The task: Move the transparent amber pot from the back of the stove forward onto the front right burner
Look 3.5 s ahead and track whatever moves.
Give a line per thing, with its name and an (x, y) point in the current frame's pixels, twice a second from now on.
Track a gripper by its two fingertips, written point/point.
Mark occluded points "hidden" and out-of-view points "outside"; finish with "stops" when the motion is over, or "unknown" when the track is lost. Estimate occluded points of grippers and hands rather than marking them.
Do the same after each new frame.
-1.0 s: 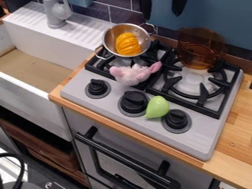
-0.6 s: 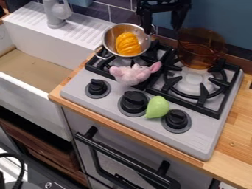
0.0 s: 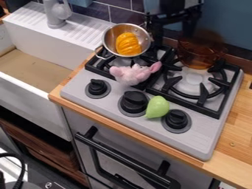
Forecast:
transparent amber pot: (200, 48) (200, 48) (201, 49) (204, 51) (206, 62) (205, 62) (195, 61) (188, 59)
black robot gripper: (158, 46)/(187, 41) (169, 52)/(197, 47) (178, 56)/(197, 52) (179, 59)/(187, 57) (183, 66)/(189, 65) (179, 66)/(186, 64) (169, 67)/(175, 66) (163, 62)/(170, 61)

